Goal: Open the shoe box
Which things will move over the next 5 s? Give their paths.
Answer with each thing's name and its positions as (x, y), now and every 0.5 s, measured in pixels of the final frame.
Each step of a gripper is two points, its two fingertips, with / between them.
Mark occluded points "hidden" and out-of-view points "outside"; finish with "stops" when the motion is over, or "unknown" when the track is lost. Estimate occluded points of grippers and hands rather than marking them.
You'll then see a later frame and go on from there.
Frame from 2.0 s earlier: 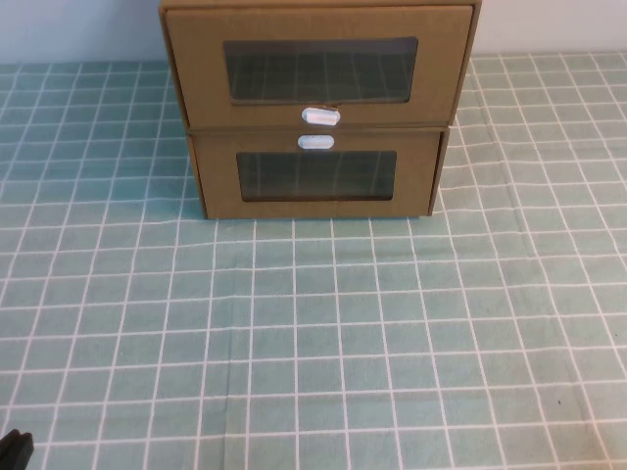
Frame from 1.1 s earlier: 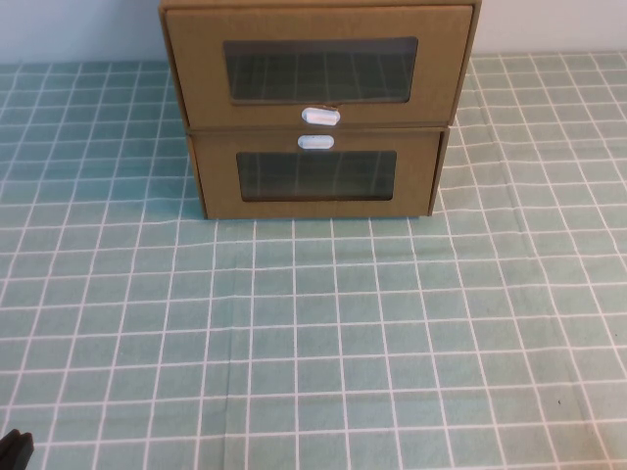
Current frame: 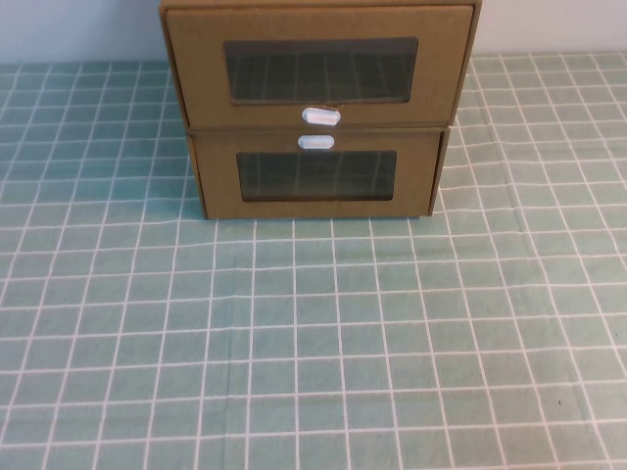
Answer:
brown cardboard shoe box drawer with window and white handle: (319, 61) (319, 61) (319, 61) (319, 61) (319, 61) (320, 62) (323, 66) (324, 69) (324, 72) (325, 77) (328, 95)
left gripper: outside outside outside outside outside outside (237, 4)/(253, 1) (245, 5)/(265, 1) (261, 6)/(280, 1) (287, 7)/(304, 1) (282, 6)/(301, 1)
right gripper: outside outside outside outside outside (464, 178)/(462, 203) (409, 148)/(406, 176) (332, 144)/(328, 171) (327, 117)/(324, 144) (329, 118)/(327, 136) (330, 161)/(328, 172)

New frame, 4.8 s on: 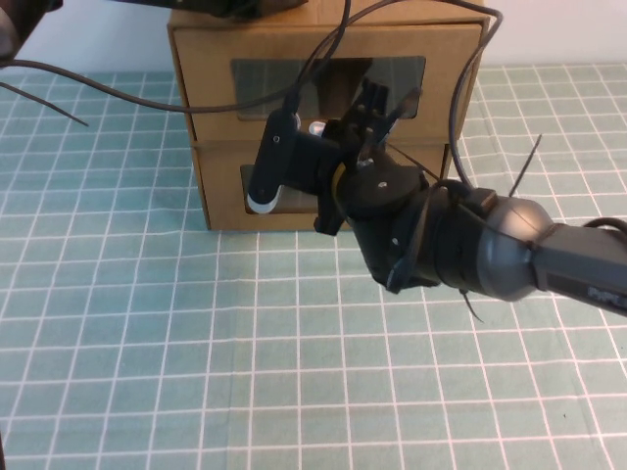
brown cardboard shoe box drawer with window and white handle: (327, 78) (330, 120) (335, 147) stops
left gripper: (288, 7)/(306, 1) (273, 6)/(295, 1) (260, 4)/(282, 1) outside outside outside outside outside outside outside outside
right gripper: (331, 124)/(329, 135) (329, 216)/(327, 226) (330, 268)/(327, 288) (324, 242)/(314, 280) (351, 161)/(335, 204) outside outside outside outside outside outside

